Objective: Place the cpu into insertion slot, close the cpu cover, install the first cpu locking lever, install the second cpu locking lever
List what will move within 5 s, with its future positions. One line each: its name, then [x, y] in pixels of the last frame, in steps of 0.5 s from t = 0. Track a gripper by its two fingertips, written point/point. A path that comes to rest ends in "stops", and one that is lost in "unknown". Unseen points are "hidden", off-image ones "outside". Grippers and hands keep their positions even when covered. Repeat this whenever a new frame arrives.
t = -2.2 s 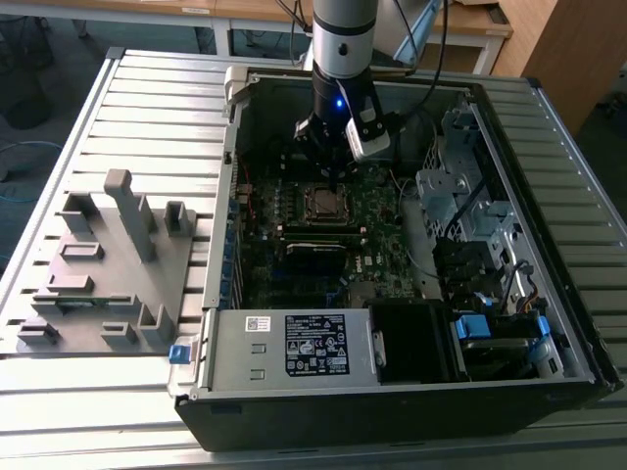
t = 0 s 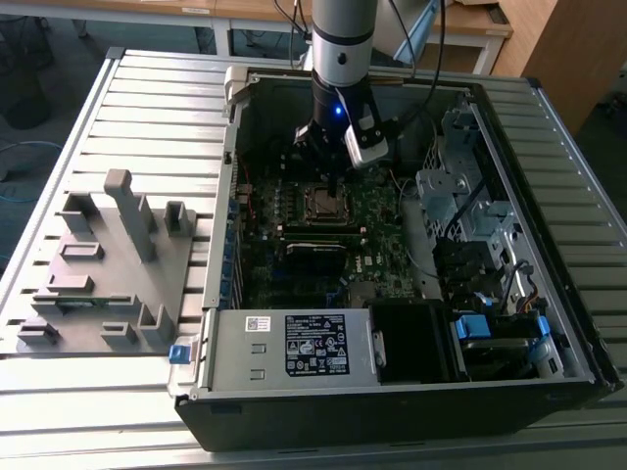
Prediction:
black robot gripper: [330, 197]/[334, 197] [330, 198]/[334, 198] [330, 199]/[334, 199] [330, 200]/[334, 200] [330, 201]/[334, 201] [330, 202]/[333, 202] [329, 203]/[333, 203] [329, 205]/[333, 205] [329, 207]/[333, 207] [328, 209]/[332, 209] [325, 210]/[329, 210]

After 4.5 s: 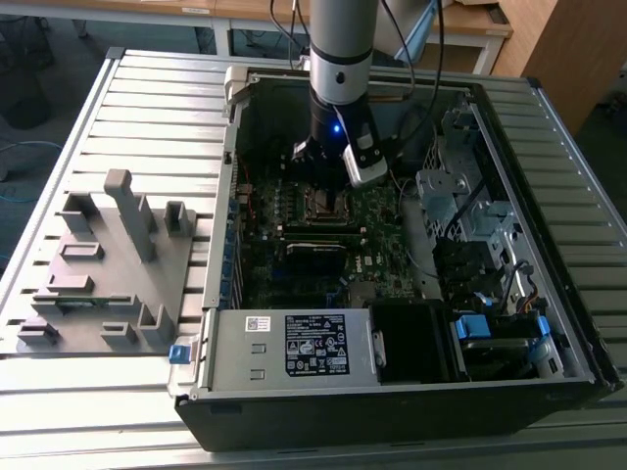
black robot gripper: [328, 209]/[332, 209] [325, 210]/[329, 210] [322, 213]/[326, 213] [320, 216]/[324, 216] [318, 217]/[322, 217] [316, 219]/[320, 219] stops

